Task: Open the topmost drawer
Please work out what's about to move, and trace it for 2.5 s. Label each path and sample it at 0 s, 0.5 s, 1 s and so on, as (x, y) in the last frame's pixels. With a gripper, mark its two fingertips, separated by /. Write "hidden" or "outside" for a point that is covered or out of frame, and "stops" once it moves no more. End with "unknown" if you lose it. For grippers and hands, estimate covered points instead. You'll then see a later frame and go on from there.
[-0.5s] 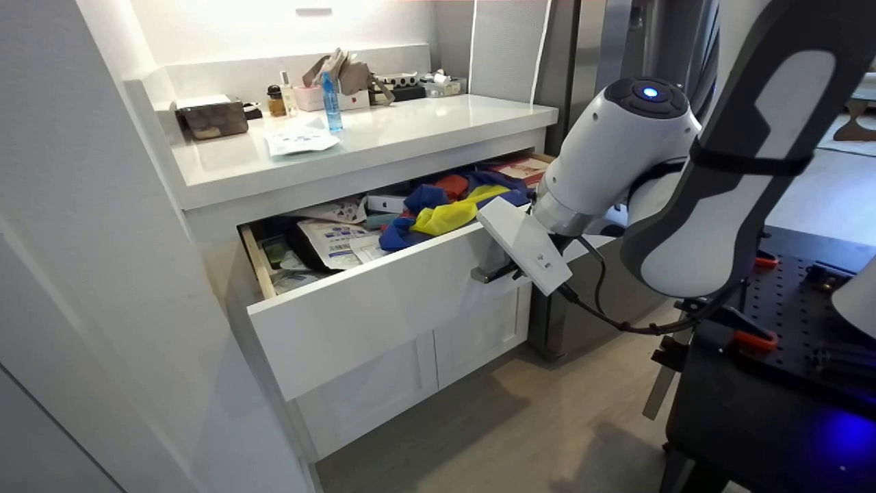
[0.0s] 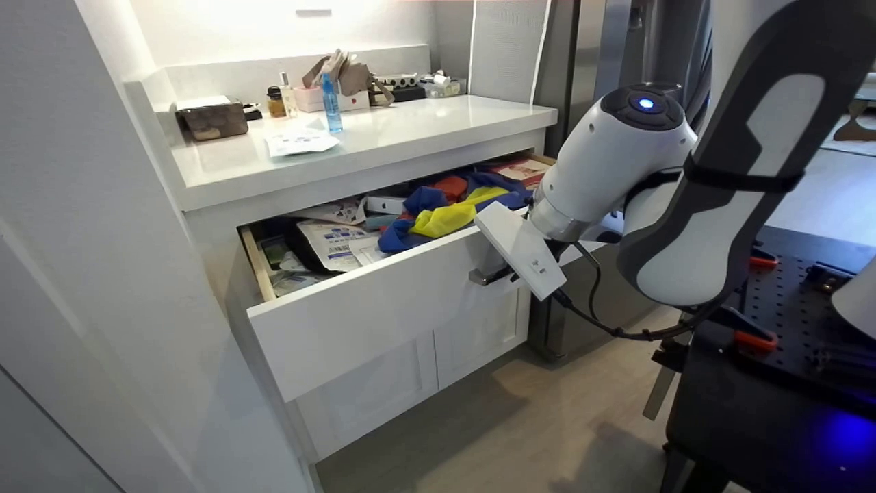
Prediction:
wide white drawer with metal handle: (433, 260) (430, 256) (423, 241) stops
gripper: (514, 275)/(508, 269) (527, 283)/(506, 264) (521, 232)/(479, 204) (515, 189)/(468, 163) (510, 133)/(459, 105) (509, 82)/(457, 49)

